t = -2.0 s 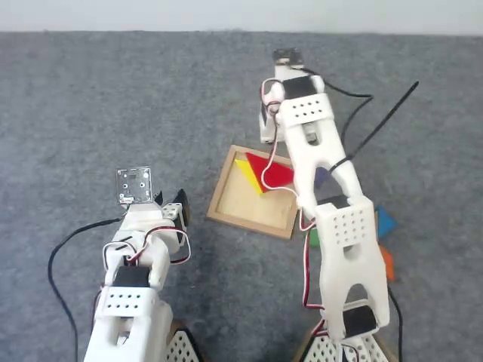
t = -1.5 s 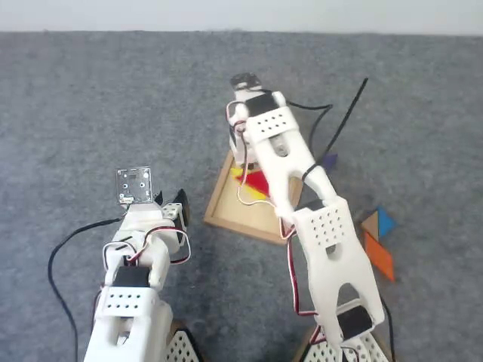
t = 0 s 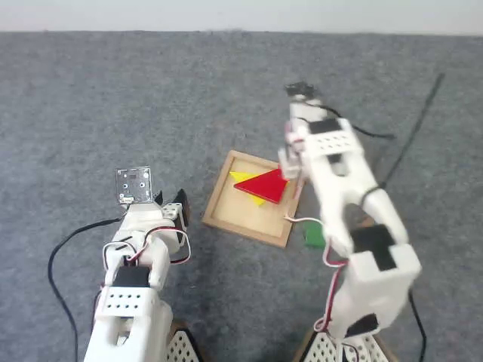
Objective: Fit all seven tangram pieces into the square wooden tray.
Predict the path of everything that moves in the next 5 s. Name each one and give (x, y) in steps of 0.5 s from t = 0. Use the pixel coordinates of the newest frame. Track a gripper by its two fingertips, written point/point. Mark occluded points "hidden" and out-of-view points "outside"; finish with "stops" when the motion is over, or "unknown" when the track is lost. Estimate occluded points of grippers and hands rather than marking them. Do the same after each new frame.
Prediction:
large red triangle: (266, 186) (265, 190) (264, 194) (267, 212) (268, 216) (268, 216) (268, 216) (266, 216) (263, 204) (261, 206) (252, 214)
large yellow triangle: (259, 185) (259, 187) (258, 190) (258, 190) (259, 188) (261, 182) (263, 174) stops
right gripper: (297, 179)/(306, 176) (274, 184)/(283, 181) (251, 189)/(260, 185) (249, 203)/(258, 198) (251, 194)/(260, 190) (262, 186)/(270, 182) (276, 182)/(285, 179) (279, 217)/(288, 213) (272, 203)/(281, 199) (264, 200)/(272, 197) (256, 202)/(264, 198)

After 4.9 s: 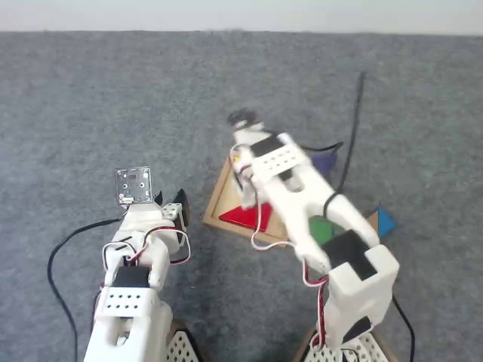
square wooden tray: (253, 198) (253, 198) (253, 198) (254, 198) (254, 198) (246, 202) (241, 202) (242, 207) stops
large red triangle: (252, 214) (254, 215) (255, 215) (258, 216) (260, 218) (255, 219) (237, 216) (224, 209) stops
large yellow triangle: (263, 174) (260, 180) hidden hidden hidden (251, 176) (242, 177) (239, 182) stops
right gripper: (256, 204)/(264, 200) (256, 193)/(265, 192) (257, 195)/(266, 195) (259, 197)/(268, 197) (260, 201)/(269, 201) (263, 197)/(274, 197) (248, 189)/(257, 187) (223, 182)/(232, 178) (244, 194)/(252, 190) (264, 206)/(273, 201) (266, 216)/(274, 211)

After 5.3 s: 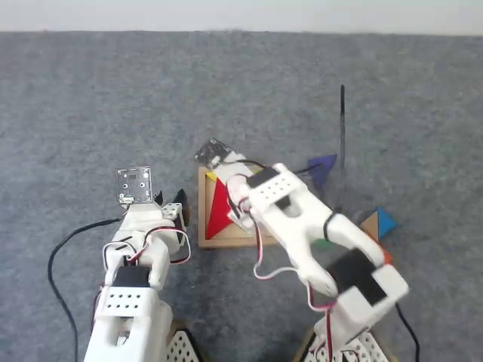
large red triangle: (224, 209) (216, 204) stops
orange parallelogram: (379, 256) (379, 256) (379, 256) (379, 256) hidden (376, 257) (368, 262) (361, 266) (316, 225) (279, 192) (271, 191)
right gripper: (251, 220)/(259, 214) (238, 211)/(245, 205) (318, 231)/(331, 227) (367, 249)/(384, 243) (373, 259)/(389, 246) (376, 264)/(389, 248) (367, 269)/(378, 255) (358, 275)/(367, 261) (311, 228)/(324, 221) (271, 192)/(287, 189) (262, 192)/(280, 189)

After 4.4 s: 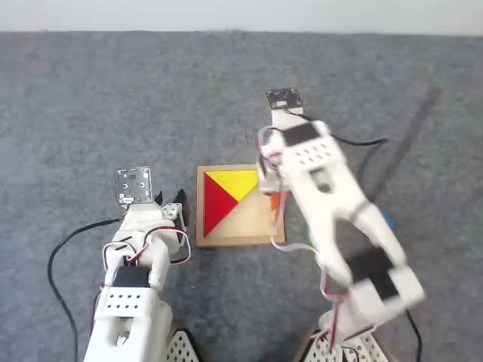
orange parallelogram: (280, 192) (273, 191) (266, 190) (265, 191) stops
small brown triangle: hidden hidden (372, 225) (372, 225) (372, 225) hidden (372, 225) (372, 225) (369, 229) (357, 223) hidden
right gripper: (273, 192)/(289, 189) (264, 192)/(281, 189) (255, 192)/(273, 189) (254, 191)/(273, 187) (269, 184)/(289, 181) (314, 199)/(334, 200) (351, 214)/(372, 218) (360, 222)/(381, 226) (359, 226)/(376, 229) (348, 216)/(363, 218) (297, 204)/(312, 203)

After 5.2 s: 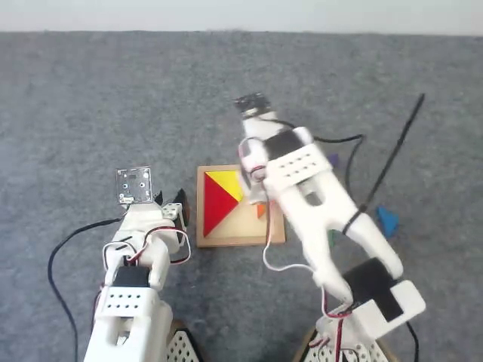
small brown triangle: hidden (237, 206) (251, 203) (251, 201) hidden hidden hidden hidden (253, 197) stops
left gripper: (161, 192)/(183, 189) (161, 192)/(183, 189) (161, 192)/(183, 189) (161, 192)/(183, 189) (161, 192)/(183, 189) (161, 192)/(183, 189) (161, 192)/(183, 189) (161, 192)/(183, 189) (161, 192)/(183, 189) (131, 209)/(156, 215) (126, 201)/(152, 207)
right gripper: (260, 200)/(275, 196) (229, 205)/(242, 199) (241, 196)/(257, 192) (244, 196)/(260, 192) (248, 217)/(262, 212) (249, 220)/(261, 215) (248, 216)/(259, 210) (247, 216)/(257, 210) (266, 195)/(277, 192) (346, 240)/(358, 237) (353, 252)/(367, 249)

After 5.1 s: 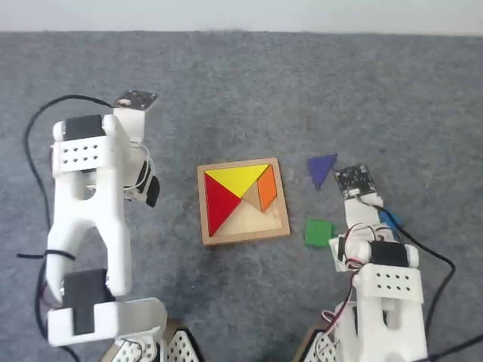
green square: (319, 234) hidden hidden hidden hidden (319, 227) (317, 224) (310, 215) (285, 205) (251, 212) (245, 213)
left gripper: (125, 199)/(151, 205) (141, 198)/(167, 201) (154, 195)/(180, 197) (160, 195)/(186, 196) (161, 198)/(187, 199) (164, 200)/(190, 202) (172, 204)/(198, 207) (167, 202)/(193, 204) (151, 198)/(177, 198) (134, 195)/(159, 191) (129, 191)/(153, 187)
right gripper: (355, 254)/(369, 251) (327, 245)/(347, 238) (310, 243)/(333, 236) (307, 240)/(333, 236) (306, 234)/(334, 232) (304, 224)/(334, 224) (302, 218)/(331, 218) (296, 212)/(324, 211) (272, 206)/(297, 199) (242, 220)/(260, 201) (237, 221)/(252, 200)

